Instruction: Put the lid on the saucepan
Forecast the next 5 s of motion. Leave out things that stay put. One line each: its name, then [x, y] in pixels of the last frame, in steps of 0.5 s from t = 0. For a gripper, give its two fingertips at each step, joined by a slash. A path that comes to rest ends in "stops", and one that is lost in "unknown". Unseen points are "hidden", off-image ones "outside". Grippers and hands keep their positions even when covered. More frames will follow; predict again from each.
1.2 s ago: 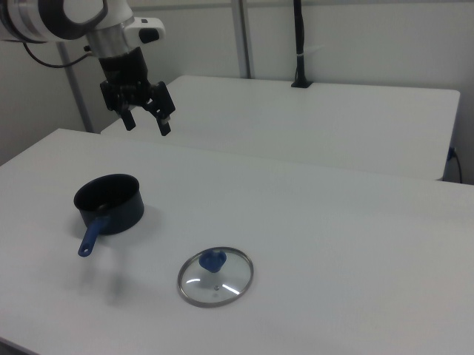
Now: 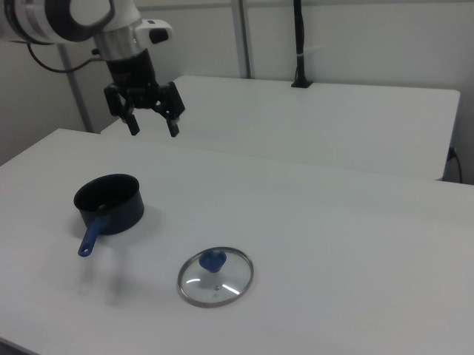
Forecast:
glass lid with blue knob: [216, 276] [216, 276] [216, 276] [216, 276] [200, 251] [176, 212] [148, 182] [114, 177] [105, 179] [105, 183] [106, 187]
gripper: [174, 135]/[138, 134] [221, 176]/[186, 175] [229, 242]/[195, 238] [232, 266]/[199, 260] [228, 268]/[205, 264] [215, 236]/[193, 231] [147, 166]/[129, 159] [108, 169]/[95, 161] [107, 179]/[96, 171] [107, 179]/[96, 172] [109, 184]/[96, 178]

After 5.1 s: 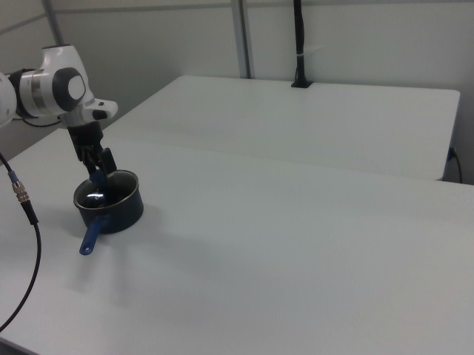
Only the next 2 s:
gripper: [111, 185]/[96, 177] [122, 163]/[106, 154] [132, 151]/[116, 141] [158, 133]/[139, 124] [171, 133]/[142, 126]

